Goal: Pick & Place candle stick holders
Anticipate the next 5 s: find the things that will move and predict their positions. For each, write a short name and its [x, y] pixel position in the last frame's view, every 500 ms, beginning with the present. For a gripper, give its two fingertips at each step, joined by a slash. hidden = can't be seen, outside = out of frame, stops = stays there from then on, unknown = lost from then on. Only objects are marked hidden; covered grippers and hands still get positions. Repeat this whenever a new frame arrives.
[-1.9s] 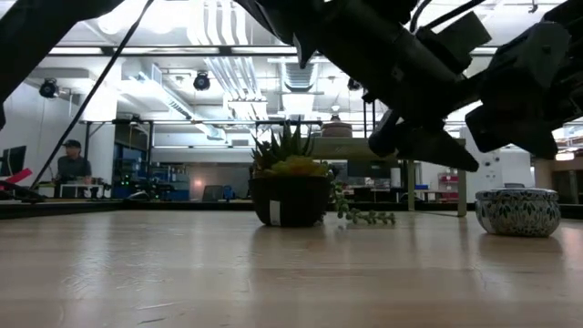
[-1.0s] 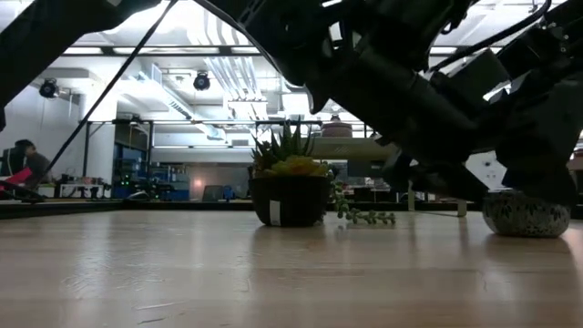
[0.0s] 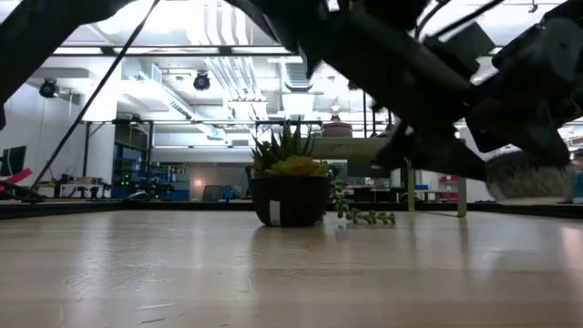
patterned ceramic bowl: [529, 179] [457, 147] [384, 116] [350, 114] [343, 123] [339, 127] [342, 128] [346, 127] stops
robot's left gripper: [511, 142]/outside [434, 99]/[486, 73] [346, 69]/[384, 60] [332, 97]/[366, 91] [327, 107]/[359, 102] [323, 113]/[354, 109] [326, 119]/[361, 112] [328, 102]/[367, 90] [320, 89]/[362, 70] [260, 91]/[310, 60] [71, 54]/[113, 25]

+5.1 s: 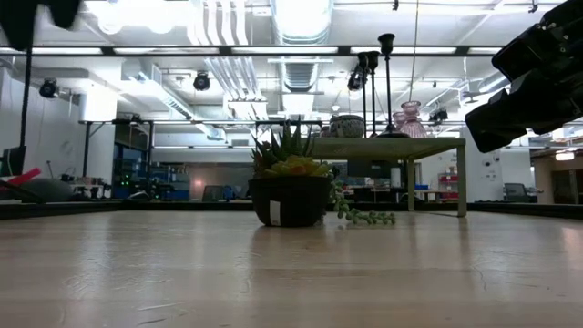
pink glass candlestick holder: hidden hidden hidden hidden hidden [4, 187] [25, 182] [70, 178] [187, 182] [282, 173] [375, 173]
robot's left gripper: [24, 38]/[65, 3] outside outside outside outside outside [17, 220]/[42, 179] [105, 180]/[125, 155] [229, 160]/[251, 142] [307, 149]/[325, 137] [401, 141]/[423, 131]
robot's right gripper: [468, 123]/[468, 123] [468, 123]/[468, 123] [468, 123]/[467, 123] [468, 123]/[467, 123] [467, 123]/[467, 123] [467, 123]/[467, 123] [468, 123]/[467, 123] [468, 123]/[468, 123] [468, 123]/[467, 123] [461, 113]/[461, 113] [462, 114]/[462, 114]

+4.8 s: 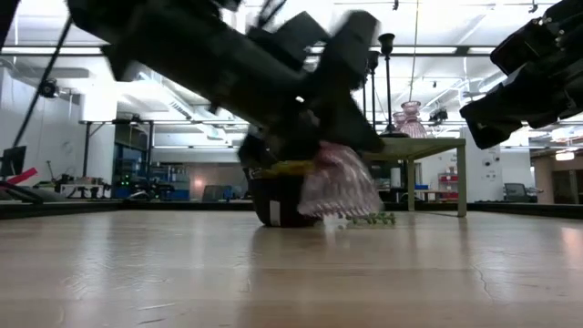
pink glass candlestick holder: [335, 166] [435, 184] [454, 187] stops
robot's left gripper: [361, 129]/[381, 116] [449, 150]/[476, 142] [478, 158]/[516, 144] [476, 149]/[549, 118] [451, 51]/[513, 5] [295, 51]/[318, 19] [204, 63]/[189, 27] [175, 56]/[153, 23] [154, 52]/[124, 16] [136, 50]/[100, 16] [136, 55]/[100, 22]
robot's right gripper: [461, 114]/[461, 114] [466, 114]/[466, 114] [475, 113]/[475, 113] [479, 113]/[479, 113] [486, 109]/[486, 109] [486, 80]/[464, 104] [485, 81]/[452, 108] [477, 97]/[445, 121] [481, 88]/[448, 113] [488, 100]/[453, 120] [474, 121]/[434, 139]

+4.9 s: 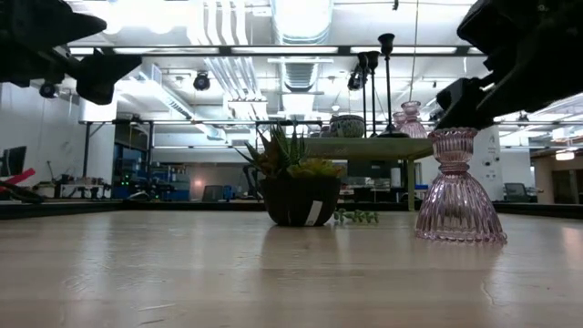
pink glass candlestick holder: [458, 188] [458, 188] [457, 188] [455, 188] [455, 188] [458, 181] [473, 151] [473, 98] [462, 71] [449, 81] [435, 100]
robot's right gripper: [477, 119]/[440, 137] [464, 146]/[419, 157] [452, 130]/[426, 138] [453, 119]/[433, 127] [471, 148]/[427, 158] [453, 160]/[425, 164] [456, 130]/[434, 137] [468, 86]/[456, 93] [458, 37]/[459, 44] [442, 64]/[446, 67] [428, 86]/[432, 87]

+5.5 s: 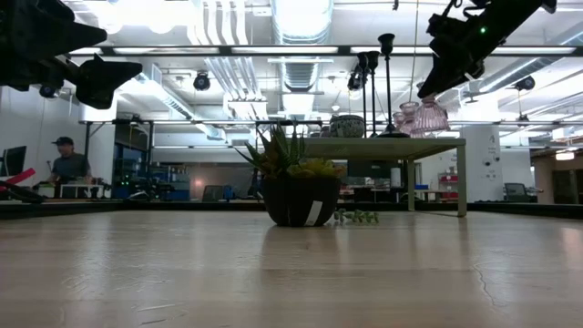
robot's right gripper: [419, 96]/[424, 97] [418, 108]/[424, 109] [416, 108]/[422, 109] [417, 109]/[423, 109] [417, 98]/[427, 99] [433, 50]/[435, 66] outside [475, 23]/[475, 23] [452, 73]/[452, 74] [449, 87]/[449, 87] [449, 87]/[449, 87]

